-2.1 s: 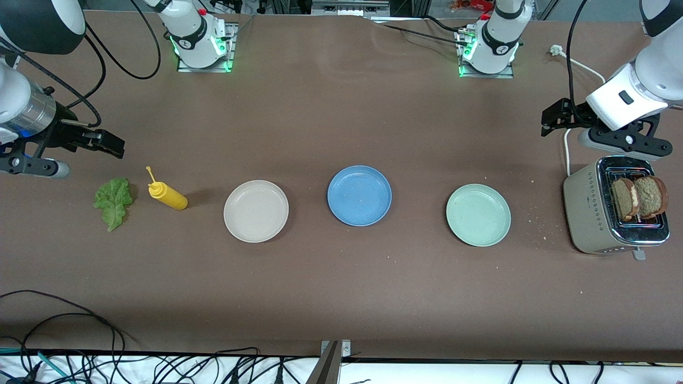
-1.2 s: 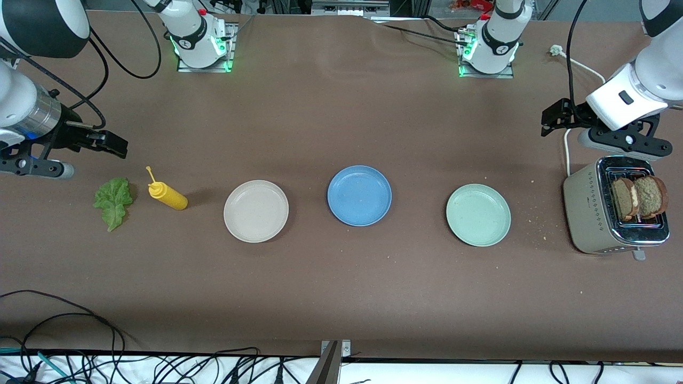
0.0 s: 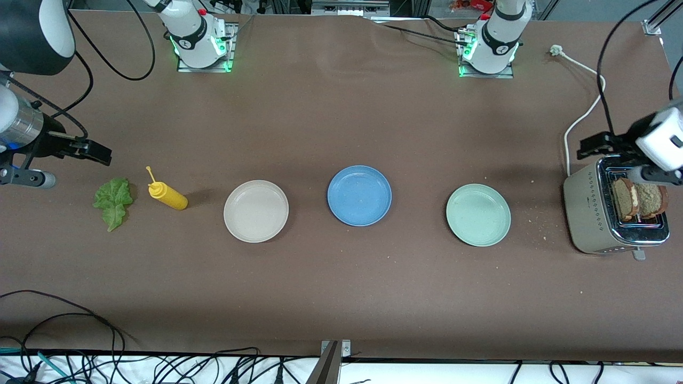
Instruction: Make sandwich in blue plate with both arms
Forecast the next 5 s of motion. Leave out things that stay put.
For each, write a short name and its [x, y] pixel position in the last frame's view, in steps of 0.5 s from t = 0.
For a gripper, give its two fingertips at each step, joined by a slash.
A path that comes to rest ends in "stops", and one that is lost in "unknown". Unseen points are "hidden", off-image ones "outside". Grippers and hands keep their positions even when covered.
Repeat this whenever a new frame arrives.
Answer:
green lettuce leaf: [113, 203] [113, 203] [113, 203] [113, 203] [113, 203] [113, 203] [113, 203] [110, 203] [103, 202] [91, 199] [88, 195]
brown bread slice: [625, 199] [625, 199] [625, 199] [625, 199] [626, 193] [585, 181] [503, 169] [423, 183] [370, 192] stops
robot's left gripper: [580, 155]/[619, 158] [622, 188]/[658, 192] [620, 196]/[649, 201] [626, 198]/[631, 198] [633, 191]/[638, 192] [628, 174]/[632, 174] [515, 162]/[518, 164] [411, 178]/[413, 179] [380, 193]/[382, 193] [376, 193]/[378, 194] [381, 194]/[392, 205]
robot's right gripper: [64, 155]/[106, 162] [49, 167]/[92, 173] [41, 183]/[82, 185] [56, 193]/[92, 193] [75, 197]/[107, 197] [92, 199]/[121, 199] [100, 196]/[125, 196] [111, 195]/[115, 195] [110, 198]/[111, 198] [96, 194]/[98, 194] [91, 185]/[92, 185]

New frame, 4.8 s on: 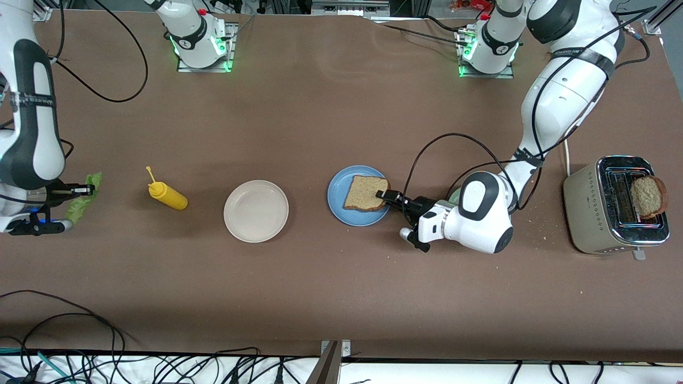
green lettuce leaf: [84, 197] [95, 191] [156, 183] [222, 183] [291, 191] [346, 192] [369, 192] [371, 192] [370, 192] [370, 195] [370, 198]
robot's left gripper: [378, 193]/[384, 199] [390, 198]/[403, 211] [428, 202]/[444, 218] [478, 181]/[502, 200] [544, 163]/[582, 179] [560, 158]/[603, 171] [554, 142]/[596, 153] stops
robot's right gripper: [90, 189]/[92, 189] [101, 182]/[102, 182] [163, 176]/[165, 176] [234, 176]/[235, 177] [306, 188]/[307, 189] [358, 190]/[359, 191] [374, 191]/[375, 192] [375, 189]/[375, 190] [373, 191]/[374, 194] [367, 187]/[373, 205] [350, 184]/[361, 211]

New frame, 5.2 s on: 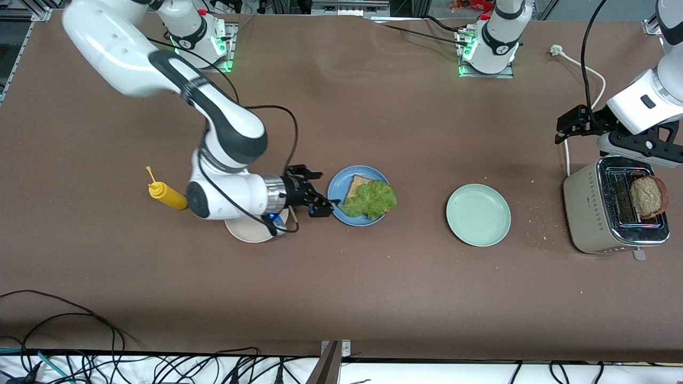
yellow mustard bottle: [168, 194] [168, 194] [168, 194] [168, 194] [168, 194] [168, 194] [168, 194] [168, 194] [168, 194] [168, 196] [165, 208]
robot's right gripper: [322, 176]/[338, 201] [237, 168]/[266, 184] [136, 179]/[172, 183] [91, 200]/[125, 186] [93, 211]/[110, 182] [115, 209]/[120, 177] [127, 209]/[130, 178] [139, 213]/[144, 184] [152, 215]/[156, 186] [168, 215]/[171, 187] [176, 208]/[177, 197]

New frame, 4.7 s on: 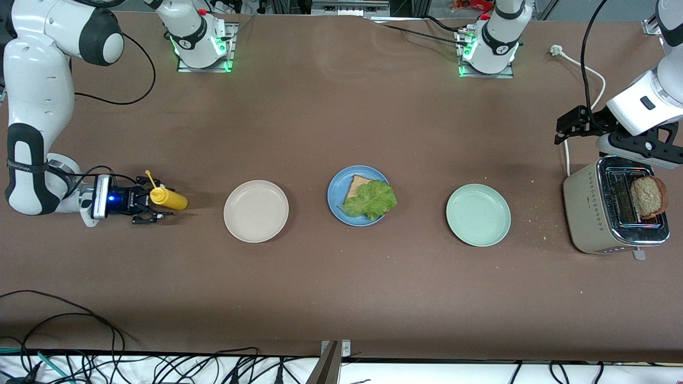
yellow mustard bottle: [168, 197] [164, 214] [166, 232] [213, 244] [257, 229] [299, 208] [324, 193] [326, 188] [314, 191] [281, 199] [208, 210]
robot's left gripper: [557, 141]/[599, 152] [557, 141]/[599, 152] [557, 141]/[598, 152] [557, 140]/[598, 152] [557, 141]/[599, 152] [558, 141]/[599, 152] [558, 141]/[599, 152] [556, 141]/[597, 152] [556, 142]/[596, 153] [567, 144]/[607, 153] [578, 148]/[617, 156]
robot's right gripper: [172, 212]/[174, 190] [176, 210]/[176, 205] [165, 235]/[165, 229] [207, 245]/[210, 239] [269, 230]/[273, 225] [307, 207]/[309, 203] [319, 195]/[319, 191] [320, 189]/[320, 188] [316, 190]/[317, 189] [269, 193]/[270, 192] [195, 207]/[196, 205]

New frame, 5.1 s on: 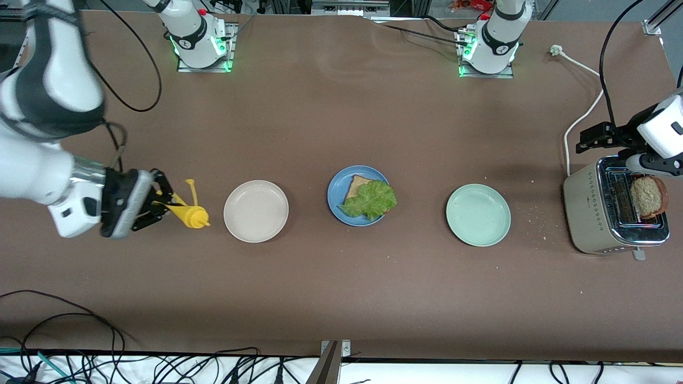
yellow mustard bottle: [188, 212] [178, 205] [168, 197] [170, 193] stops
brown bread slice: [650, 197] [650, 197] [650, 197] [650, 197] [648, 197] [625, 193] [566, 184] [503, 175] [413, 169] [359, 169] [357, 176]
robot's left gripper: [579, 149]/[617, 156] [594, 161]/[635, 166] [638, 182]/[675, 186] [638, 188]/[671, 190] [641, 190]/[657, 191] [653, 189]/[658, 189] [654, 175]/[658, 176] [519, 165]/[521, 166] [403, 156]/[405, 158] [369, 179]/[370, 180] [373, 189]/[374, 191]
robot's right gripper: [181, 210]/[181, 208] [164, 199]/[165, 198] [168, 197]/[168, 196] [178, 196]/[178, 194] [177, 194]/[177, 192] [170, 207]/[173, 184] [133, 209]/[137, 180] [78, 213]/[82, 180] [64, 192]/[85, 167] [77, 168]/[118, 160] [103, 166]/[143, 164]

